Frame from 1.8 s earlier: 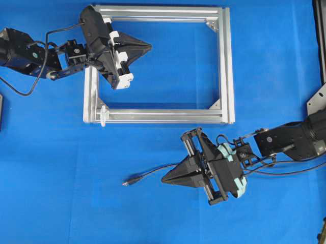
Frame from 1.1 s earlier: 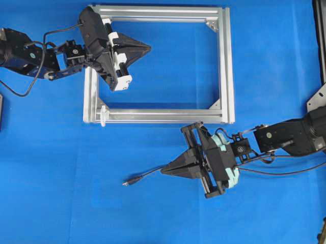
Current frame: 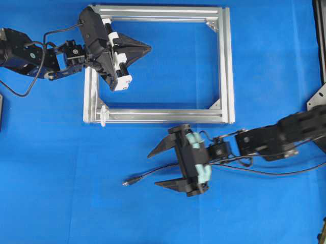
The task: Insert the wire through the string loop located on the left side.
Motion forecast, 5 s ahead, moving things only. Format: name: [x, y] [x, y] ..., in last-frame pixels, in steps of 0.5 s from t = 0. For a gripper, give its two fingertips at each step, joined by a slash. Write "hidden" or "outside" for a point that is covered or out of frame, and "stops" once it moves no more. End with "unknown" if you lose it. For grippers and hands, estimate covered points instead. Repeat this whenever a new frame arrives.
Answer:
black wire with plug: [224, 167] [224, 166] [224, 165] [223, 165] [223, 164] [223, 164] [223, 164] [223, 161] [225, 150] [227, 138] [226, 133]
robot's right gripper: [157, 188]/[149, 156] [152, 188]/[146, 158] [148, 171]/[148, 170] [147, 170]/[147, 170] [152, 167]/[152, 166] [152, 167]/[152, 166] [152, 167]/[152, 166] [152, 167]/[152, 167] [155, 154]/[155, 153] [156, 121]/[156, 120] [155, 113]/[155, 113]

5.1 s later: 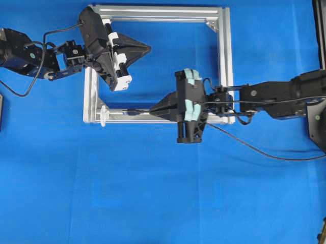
black wire with plug: [225, 132] [218, 135] [217, 135] [217, 135] [217, 135] [217, 135] [217, 135] [214, 137] [203, 142] stops
robot's left gripper: [150, 47]/[151, 49] [150, 47]/[151, 49] [150, 48]/[151, 50] [150, 48]/[151, 50] [150, 48]/[151, 50] [150, 48]/[151, 50] [150, 48]/[151, 50] [150, 48]/[151, 50] [150, 47]/[151, 49] [150, 48]/[151, 50] [128, 47]/[128, 49]
robot's right gripper: [151, 112]/[151, 112] [135, 111]/[135, 110] [135, 112]/[135, 111] [135, 112]/[135, 112] [135, 113]/[135, 112] [135, 113]/[135, 112] [135, 113]/[135, 112] [130, 115]/[130, 114] [110, 115]/[110, 114] [107, 116]/[107, 115] [107, 116]/[107, 115]

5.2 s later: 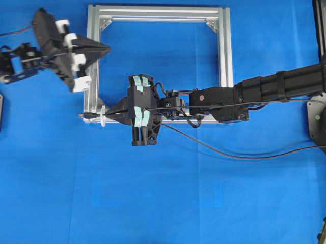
black wire with plug: [201, 143] [201, 143] [201, 143] [201, 143] [201, 143] [201, 143] [201, 143] [201, 143] [201, 143] [201, 143] [194, 148]
robot's left gripper: [107, 47]/[108, 49] [74, 46]/[75, 48] [79, 94]/[79, 96] [77, 104]/[77, 107] [78, 88]/[76, 124] [92, 98]/[92, 131] [95, 100]/[95, 132] [95, 100]/[95, 132] [95, 115]/[95, 119] stops
robot's right gripper: [107, 116]/[107, 115] [107, 116]/[107, 115] [107, 116]/[107, 115] [107, 116]/[107, 115] [107, 116]/[107, 115] [107, 116]/[107, 115] [107, 116]/[107, 115] [107, 116]/[107, 115] [107, 116]/[107, 115] [107, 116]/[107, 114] [107, 131]/[109, 98]

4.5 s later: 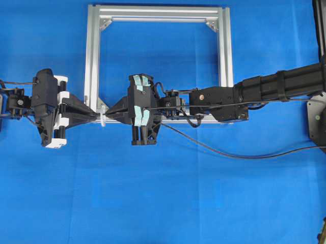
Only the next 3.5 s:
black wire with plug: [201, 143] [194, 148] [187, 153] [175, 151] [168, 144] [168, 143] [171, 148] [172, 150]
robot's left gripper: [96, 114]/[95, 119] [96, 114]/[96, 119] [70, 110]/[70, 115] [49, 106]/[48, 111] [29, 101]/[28, 106] [32, 101]/[31, 106] [34, 86]/[28, 120] [34, 85]/[28, 121]
robot's right gripper: [107, 117]/[107, 114] [107, 131]/[109, 98] [107, 131]/[110, 98] [107, 131]/[109, 98] [107, 132]/[109, 98] [107, 131]/[109, 98] [107, 131]/[109, 98] [104, 128]/[107, 92]

